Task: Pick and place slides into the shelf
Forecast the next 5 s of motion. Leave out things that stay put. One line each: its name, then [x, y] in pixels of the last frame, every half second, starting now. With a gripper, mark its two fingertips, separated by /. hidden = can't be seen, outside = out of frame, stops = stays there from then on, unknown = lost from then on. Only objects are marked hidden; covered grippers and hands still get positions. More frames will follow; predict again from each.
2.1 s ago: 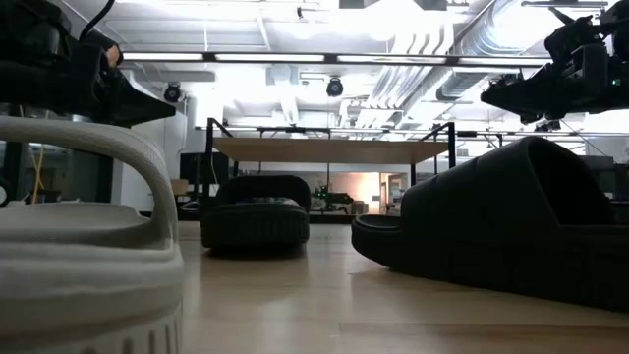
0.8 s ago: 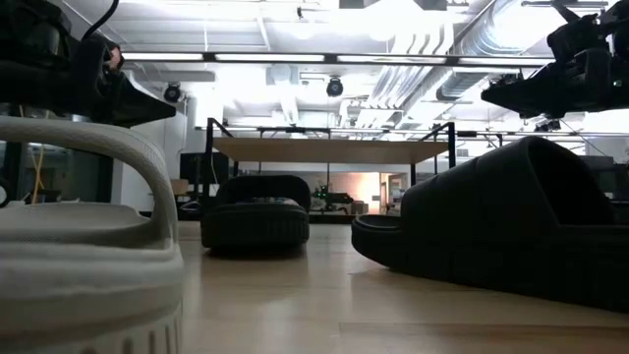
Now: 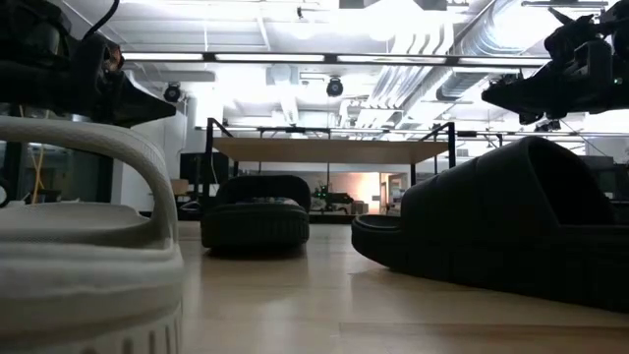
robot's left gripper: [175, 108]/[175, 108] [163, 71]/[162, 70] [159, 78]/[159, 78] [169, 103]/[169, 103] [174, 75]/[174, 75] [169, 4]/[169, 4] outside outside outside outside outside
robot's right gripper: [481, 97]/[481, 97] [492, 69]/[492, 69] [497, 70]/[497, 70] [491, 89]/[491, 89] [496, 85]/[496, 85] [497, 41]/[497, 41] outside outside outside outside outside

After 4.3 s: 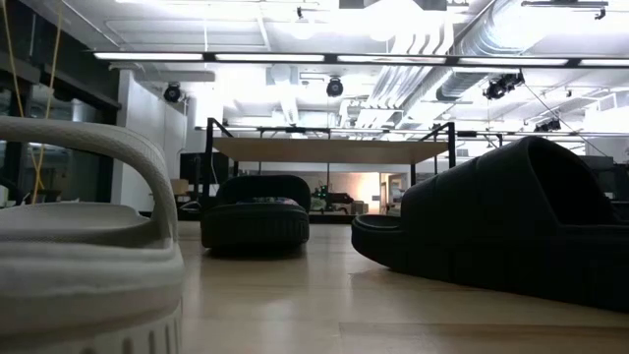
robot's right gripper: outside outside outside outside outside outside outside outside [602, 53]/[601, 53] [616, 100]/[614, 100] outside/[569, 114]

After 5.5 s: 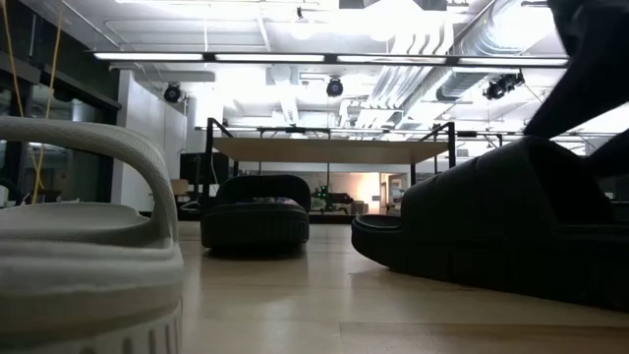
black slide sandal: [511, 230] [511, 230] [509, 230] [509, 230] [505, 222] [490, 178] [472, 107] [452, 78] [433, 55] [418, 60] [414, 68]
robot's right gripper: [568, 176]/[519, 145] [549, 213]/[504, 178] [519, 218]/[485, 181] [502, 203]/[490, 190] [493, 195]/[493, 195] [455, 157]/[455, 156] [421, 95]/[421, 95] [405, 63]/[405, 63] [399, 45]/[399, 45] [398, 54]/[398, 54] [402, 61]/[402, 61]

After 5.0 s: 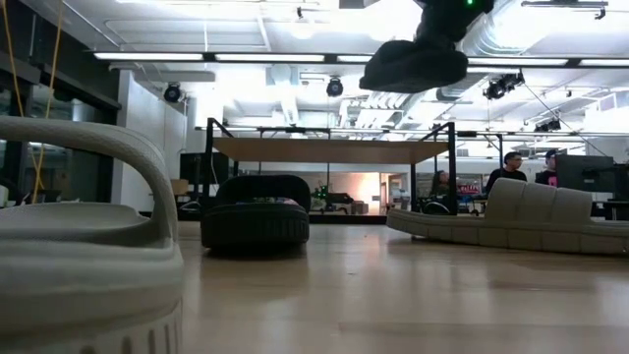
black slide sandal: [414, 68] [406, 76] [406, 83] [405, 93] [405, 105] [406, 115] [407, 124] [410, 126] [413, 127] stops
robot's right gripper: [402, 61]/[402, 61] [397, 70]/[397, 70] [398, 77]/[398, 77] [400, 87]/[400, 87] [393, 102]/[393, 102] [394, 116]/[394, 116] [400, 120]/[400, 120] [403, 125]/[403, 125] [406, 127]/[406, 127] [408, 130]/[408, 130] [409, 132]/[409, 132]

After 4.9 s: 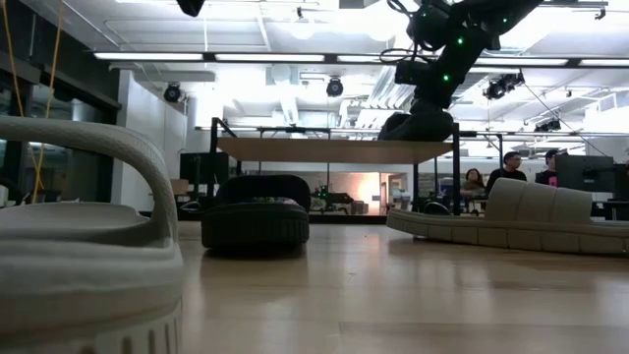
robot's right gripper: [409, 132]/[409, 132] [408, 135]/[409, 132] [406, 136]/[408, 131] [407, 137]/[409, 131] [408, 133]/[410, 127] [412, 132]/[413, 127] [413, 133]/[415, 124] [411, 125]/[414, 117] [407, 107]/[409, 101] [397, 89]/[397, 87] [379, 48]/[379, 49]

